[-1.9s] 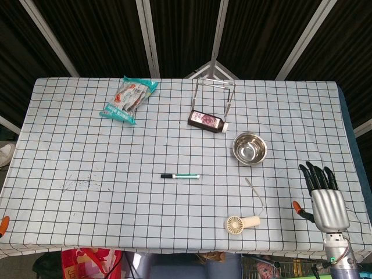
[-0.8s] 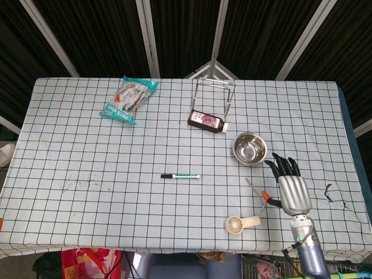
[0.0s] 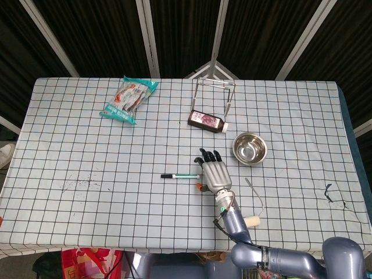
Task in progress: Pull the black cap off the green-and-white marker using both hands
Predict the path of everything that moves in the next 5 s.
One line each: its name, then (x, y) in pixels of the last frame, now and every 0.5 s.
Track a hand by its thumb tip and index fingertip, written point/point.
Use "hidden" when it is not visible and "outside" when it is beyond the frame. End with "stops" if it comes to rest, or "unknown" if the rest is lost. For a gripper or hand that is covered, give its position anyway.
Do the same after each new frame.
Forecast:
green-and-white marker: (185, 176) (185, 176) (185, 176) (185, 176) (185, 176) (185, 176) (188, 173) (192, 176) (167, 176) (150, 176) (147, 176)
black marker cap: (167, 176) (167, 176) (167, 176) (166, 176) (167, 176) (166, 175) (168, 171) (169, 176) (144, 177) (126, 178) (122, 178)
left robot hand: (1, 218)/(0, 187) outside outside outside outside (1, 217)/(0, 184) (15, 212)/(1, 178) (42, 201)/(36, 171) (68, 196)/(66, 172) (88, 191)/(88, 172) (101, 186)/(101, 171)
right robot hand: (197, 185)/(195, 161) (194, 183)/(194, 166) (191, 180)/(191, 170) (191, 179)/(190, 171) (191, 180)/(191, 173) (190, 178)/(191, 173) (195, 176)/(195, 170) (199, 179)/(200, 172) (175, 179)/(175, 172) (158, 179)/(158, 172) (154, 179)/(154, 172)

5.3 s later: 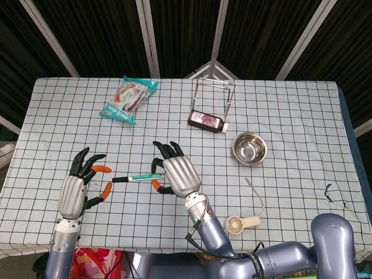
green-and-white marker: (146, 177) (148, 177) (150, 176) (151, 176) (152, 176) (152, 176) (156, 175) (170, 175) (191, 177) (203, 179) (205, 184)
black marker cap: (120, 180) (123, 179) (124, 178) (126, 178) (127, 178) (126, 178) (119, 180) (100, 182) (92, 181) (106, 176) (109, 174)
left robot hand: (110, 184)/(110, 171) (114, 184)/(115, 174) (118, 182)/(119, 174) (122, 182)/(123, 174) (125, 182)/(126, 175) (123, 182)/(124, 175) (116, 183)/(116, 176) (98, 186)/(97, 179) (90, 185)/(90, 178) (102, 181)/(100, 170) (85, 188)/(76, 159)
right robot hand: (153, 180)/(153, 173) (156, 180)/(156, 173) (158, 179)/(158, 172) (159, 179)/(158, 172) (160, 179)/(160, 172) (161, 179)/(161, 172) (165, 178)/(166, 171) (180, 178)/(180, 172) (200, 181)/(200, 174) (212, 183)/(211, 176) (220, 185)/(218, 169)

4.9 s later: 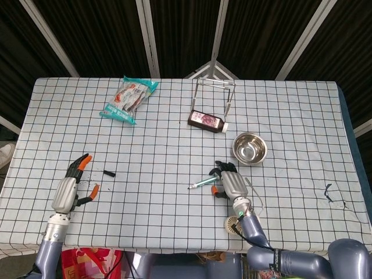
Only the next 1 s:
left robot hand: (97, 185)/(91, 157) (37, 198)/(19, 168) (6, 205)/(0, 174)
right robot hand: (213, 187)/(210, 174) (248, 177)/(252, 149) (313, 183)/(319, 156)

